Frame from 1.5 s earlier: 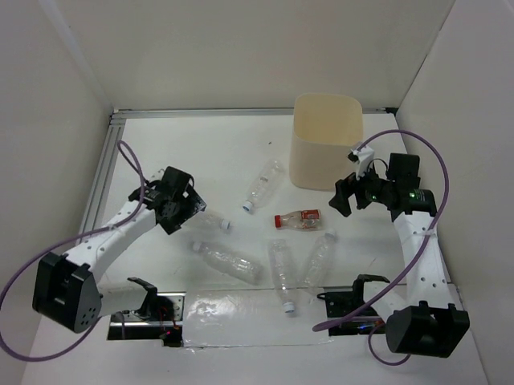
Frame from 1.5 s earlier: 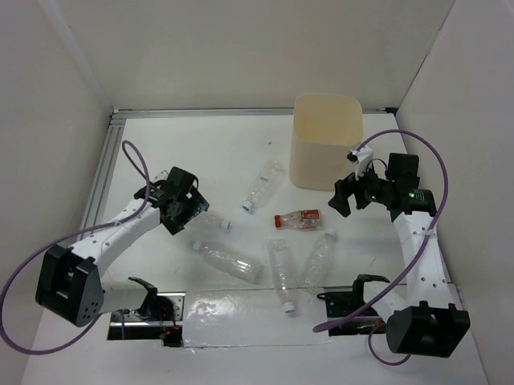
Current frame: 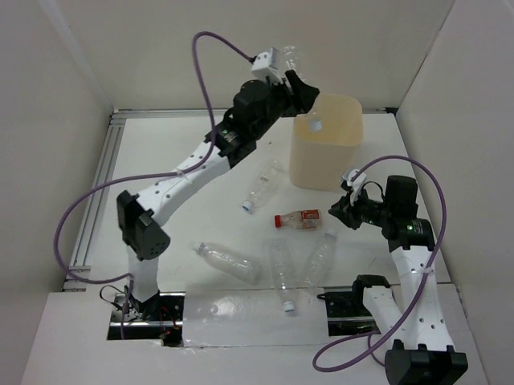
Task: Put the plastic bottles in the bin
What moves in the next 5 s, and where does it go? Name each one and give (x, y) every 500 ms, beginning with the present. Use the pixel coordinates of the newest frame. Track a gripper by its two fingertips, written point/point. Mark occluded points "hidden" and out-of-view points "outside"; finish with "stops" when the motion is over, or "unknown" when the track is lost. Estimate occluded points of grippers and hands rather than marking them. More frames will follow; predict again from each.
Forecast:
clear plastic bottle 1: (302, 88) hidden hidden hidden hidden hidden hidden hidden (326, 141) (323, 139) hidden
clear plastic bottle 2: (228, 261) (228, 261) (228, 261) (228, 261) (228, 261) (228, 261) (229, 261) (231, 261) (255, 217) (292, 77) (321, 107)
small bottle with red cap: (299, 220) (299, 220) (299, 220) (297, 220) (288, 194) (287, 133) (304, 103) hidden hidden hidden hidden
robot's left gripper: (299, 91)/(317, 89) (309, 104)/(337, 105) (249, 142)/(279, 140) (195, 261)/(221, 249) (207, 269)/(231, 253) (209, 267)/(232, 251) (218, 265)/(241, 249) (229, 264)/(241, 257) (250, 231)/(266, 227) (290, 81)/(306, 77) (305, 105)/(332, 107)
robot's right gripper: (328, 210)/(331, 207) (324, 220)/(338, 197) (319, 233)/(322, 206) (306, 234)/(302, 208) (302, 227)/(298, 210) (282, 142)/(291, 120) (302, 130)/(322, 107) (322, 133)/(343, 111) (340, 175)/(340, 175) (337, 208)/(341, 203) (332, 225)/(345, 200)

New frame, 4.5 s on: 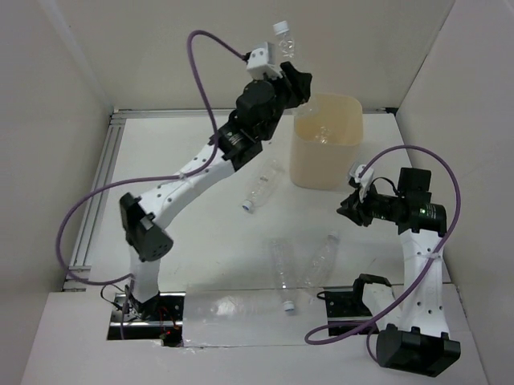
clear plastic bottle 2: (294, 71) (321, 109) (328, 138) (331, 140) (331, 140) hidden hidden (331, 140) stops
clear plastic bottle 3: (263, 184) (263, 184) (263, 184) (263, 184) (263, 184) (263, 184) (263, 184) (261, 186) (261, 167) (281, 133) (321, 132)
clear plastic bottle 4: (322, 261) (322, 261) (322, 261) (319, 260) (312, 259) (306, 168) (315, 128) (327, 140) stops
clear plastic bottle 5: (284, 274) (283, 274) (282, 274) (280, 274) (251, 274) (231, 275) (223, 276) (223, 276) (227, 275) (230, 274) (233, 274)
robot's left gripper: (294, 79)/(310, 75) (304, 106)/(332, 107) (274, 118)/(303, 124) (216, 211)/(244, 211) (209, 195)/(236, 193) (238, 174)/(262, 178) (250, 172)/(273, 178) (255, 179)/(277, 187) (245, 189)/(257, 193) (287, 89)/(302, 93) (317, 92)/(343, 95)
robot's right gripper: (337, 210)/(341, 204) (332, 226)/(345, 200) (334, 248)/(334, 219) (327, 262)/(312, 238) (323, 258)/(311, 241) (312, 176)/(319, 151) (315, 130)/(332, 106) (346, 114)/(372, 94) (363, 118)/(372, 112) (352, 155)/(370, 141) (340, 189)/(359, 168)

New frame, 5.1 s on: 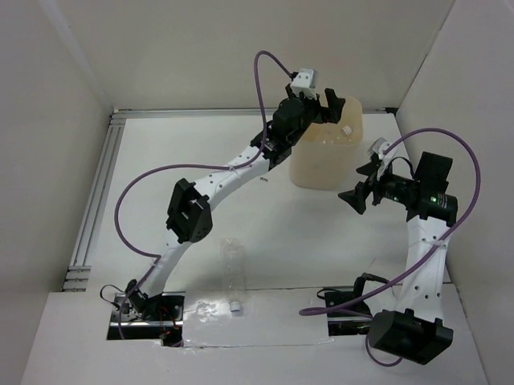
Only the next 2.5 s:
clear plastic bottle 5: (234, 274) (237, 273) (240, 273) (237, 264) (247, 199) (260, 131)
robot's left gripper: (316, 94)/(342, 98) (268, 114)/(298, 122) (184, 240)/(212, 235) (162, 257)/(188, 242) (165, 255)/(190, 240) (175, 240)/(199, 229)
robot's right gripper: (339, 193)/(356, 170) (304, 232)/(303, 202) (260, 256)/(239, 237) (249, 271)/(224, 264) (237, 266)/(225, 261) (260, 135)/(265, 117)

